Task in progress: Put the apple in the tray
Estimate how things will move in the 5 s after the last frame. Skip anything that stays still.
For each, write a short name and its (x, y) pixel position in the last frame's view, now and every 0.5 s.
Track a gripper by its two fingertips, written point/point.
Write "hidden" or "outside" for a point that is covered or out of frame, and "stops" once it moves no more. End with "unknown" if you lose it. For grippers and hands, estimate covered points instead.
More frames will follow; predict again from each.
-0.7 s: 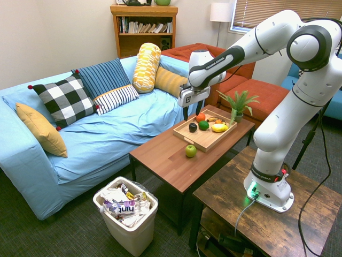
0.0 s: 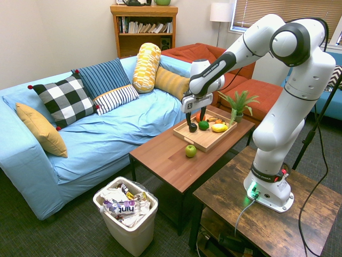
green apple: (191, 151) (191, 151) (191, 151) (191, 151) (191, 151) (191, 151) (190, 147) (195, 133) (204, 124) (207, 127) (208, 131)
robot gripper: (189, 126)/(201, 121) (187, 134)/(199, 130) (186, 143)/(197, 138) (185, 148)/(196, 143) (184, 151)/(196, 146) (184, 154)/(196, 149) (184, 150)/(195, 146) (190, 135)/(200, 132) (199, 125)/(210, 123) (202, 129)/(212, 127) (203, 133)/(213, 131)

